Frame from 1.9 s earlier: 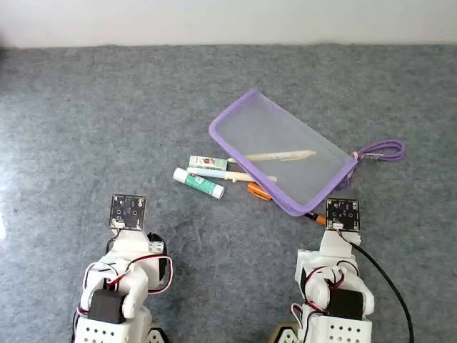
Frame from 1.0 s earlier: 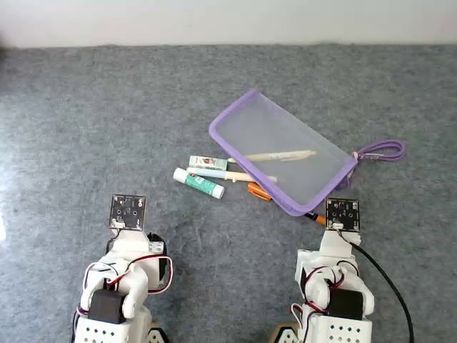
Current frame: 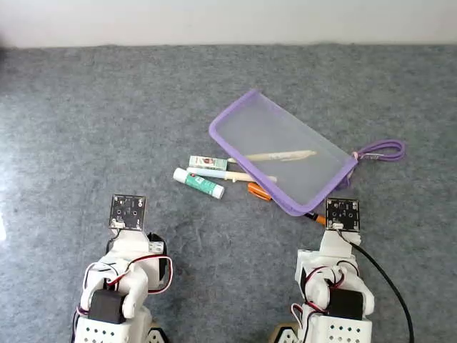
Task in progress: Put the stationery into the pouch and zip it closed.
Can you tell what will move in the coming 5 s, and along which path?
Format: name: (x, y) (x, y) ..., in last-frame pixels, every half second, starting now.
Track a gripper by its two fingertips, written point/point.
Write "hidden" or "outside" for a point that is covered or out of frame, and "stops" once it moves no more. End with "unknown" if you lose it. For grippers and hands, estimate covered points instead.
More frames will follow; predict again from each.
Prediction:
purple mesh zipper pouch: (283, 153) (283, 153) (283, 153) (279, 151) (269, 147) (258, 143) (245, 139) (241, 138) (244, 140) (247, 140) (250, 138)
right gripper: (321, 252)/(328, 252) (322, 252)/(329, 252) (334, 237)/(341, 237) (349, 203)/(357, 202) (344, 172)/(355, 170) (340, 154)/(355, 149) (335, 155)/(358, 144) (329, 163)/(352, 147) (326, 175)/(342, 164) (329, 172)/(340, 164) (334, 158)/(344, 151)

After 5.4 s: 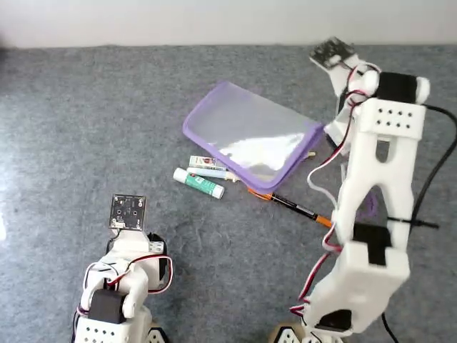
purple mesh zipper pouch: (252, 136) (245, 142) (238, 148) (232, 161) (234, 182) hidden (241, 186) (229, 139) (222, 91) (220, 105) (219, 133)
green and white glue stick: (199, 183) (198, 183) (197, 184) (195, 188) (192, 192) hidden (195, 189) stops
left gripper: (145, 236)/(151, 233) (146, 236)/(152, 234) (146, 237)/(152, 235) (123, 221)/(130, 219) (73, 202)/(99, 197) (46, 225)/(119, 207) (44, 230)/(119, 210) (48, 236)/(122, 215) (49, 237)/(123, 217) (69, 224)/(141, 212) (95, 208)/(165, 206)
right gripper: (338, 146)/(346, 141) (305, 122)/(312, 116) (271, 98)/(278, 90) (239, 102)/(245, 94) (207, 149)/(213, 142) (202, 200)/(208, 193) (242, 152)/(249, 145) (244, 69)/(250, 60) (242, 19)/(248, 11) (236, 53)/(242, 46) (229, 106)/(235, 99)

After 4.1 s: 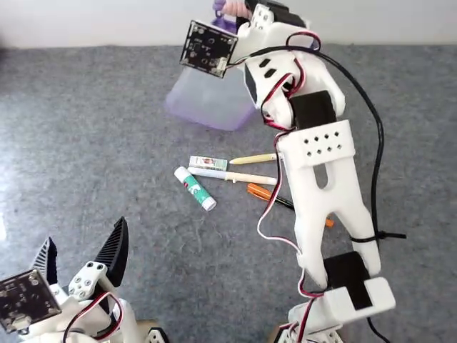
purple mesh zipper pouch: (221, 82) (220, 111) (219, 139) (218, 161) (218, 161) (218, 158) (218, 154) (216, 156) (213, 161) (220, 161) (229, 159)
left gripper: (49, 237)/(123, 217) (75, 220)/(146, 211) (100, 204)/(169, 205) (123, 190)/(190, 198) (138, 181)/(198, 186) (148, 178)/(197, 183) (156, 176)/(194, 182) (159, 181)/(183, 184) (156, 189)/(166, 188) (161, 184)/(174, 185) (169, 176)/(187, 180)
right gripper: (241, 11)/(248, 4) (235, 64)/(241, 57) (228, 117)/(234, 110) (223, 159)/(228, 152) (223, 159)/(228, 152) (222, 165)/(227, 158) (220, 172)/(226, 166) (244, 171)/(249, 164) (283, 163)/(289, 157) (296, 161)/(302, 155) (302, 161)/(308, 155)

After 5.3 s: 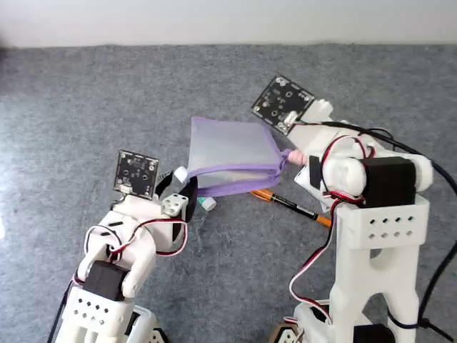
purple mesh zipper pouch: (234, 158) (230, 159) (223, 162) (203, 175) (182, 187) (161, 197) (147, 196) stops
orange and black marker: (291, 206) (291, 206) (291, 206) (291, 206) (291, 206) (291, 206) (291, 206) (291, 206) (292, 209) (285, 210) (261, 203)
left gripper: (173, 171)/(195, 177) (175, 174)/(189, 180) (173, 180)/(180, 184) (150, 191)/(157, 194) (127, 202)/(135, 204) (105, 212)/(113, 212) (92, 215)/(100, 213) stops
right gripper: (306, 161)/(311, 155) (306, 162)/(311, 156) (303, 164)/(310, 156) (288, 169)/(304, 154) (274, 174)/(298, 153) (269, 179)/(298, 154) (281, 183)/(304, 165) (264, 194)/(282, 175) (258, 202)/(271, 187) (256, 196)/(263, 187) (241, 184)/(251, 176)

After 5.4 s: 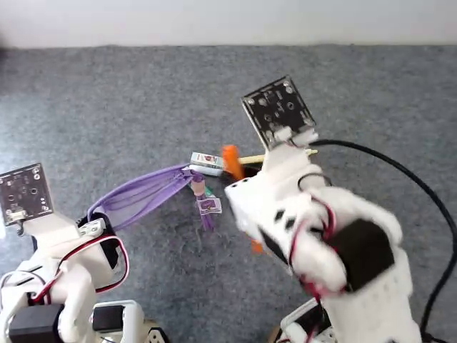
orange and black marker: (243, 198) (147, 162) (131, 168) (131, 207) (125, 209) stops
pale blue and cream pen: (232, 174) (232, 174) (232, 174) (232, 174) (232, 174) (232, 174) (237, 176) (248, 179) (263, 179) (280, 194) (283, 206)
eraser in printed sleeve: (210, 161) hidden hidden hidden (210, 161) (210, 161) (213, 157) (219, 147) (224, 139) stops
right gripper: (230, 175)/(241, 167) (136, 137)/(160, 132) (124, 140)/(149, 134) (167, 158)/(193, 146) (238, 156)/(244, 149) (257, 178)/(268, 167) (257, 185)/(269, 168) (260, 191)/(269, 179) (268, 194)/(275, 187) (280, 204)/(288, 196) (274, 204)/(285, 195)

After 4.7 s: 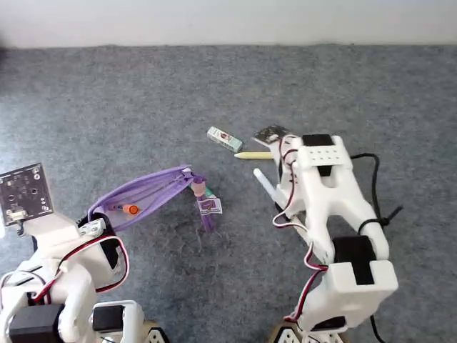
pale blue and cream pen: (283, 206) (283, 206) (281, 205) (280, 204) (210, 188) (144, 171) (128, 173) (150, 200) (140, 203) stops
right gripper: (281, 213)/(290, 204) (268, 199)/(281, 189) (265, 195)/(276, 187) (261, 191)/(270, 184) (193, 170)/(209, 161) (126, 150)/(147, 139) (107, 158)/(126, 145) (134, 185)/(160, 151) (191, 156)/(227, 129) (222, 164)/(252, 140) (248, 169)/(272, 148)

